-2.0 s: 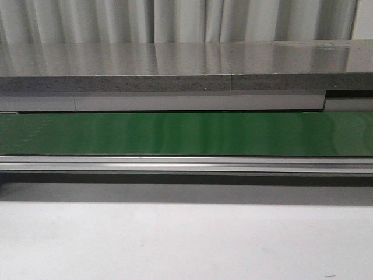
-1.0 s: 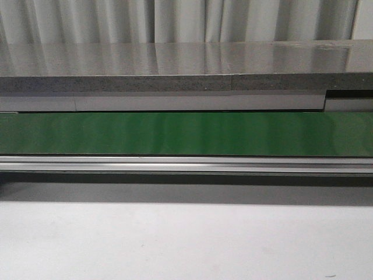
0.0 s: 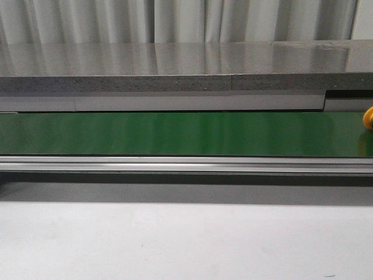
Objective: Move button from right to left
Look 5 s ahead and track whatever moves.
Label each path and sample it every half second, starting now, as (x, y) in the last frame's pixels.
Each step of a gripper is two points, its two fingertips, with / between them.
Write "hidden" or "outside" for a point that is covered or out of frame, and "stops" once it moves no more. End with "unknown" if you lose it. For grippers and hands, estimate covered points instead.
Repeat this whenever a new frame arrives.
yellow push button: (372, 121) (358, 126) (335, 129) (307, 129) (278, 129) (250, 129) (222, 129) (194, 129) (167, 129) (139, 129) (112, 128)

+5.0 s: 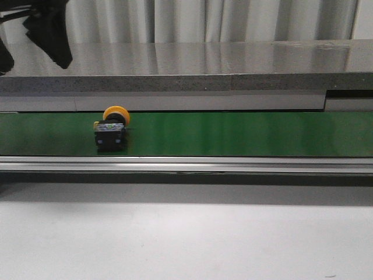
yellow push button: (112, 128) (85, 129) (58, 129) hidden hidden hidden hidden hidden hidden hidden hidden
black gripper: (6, 72)/(66, 66) (14, 105)/(76, 100) (22, 134)/(76, 131) outside outside outside outside outside outside outside outside

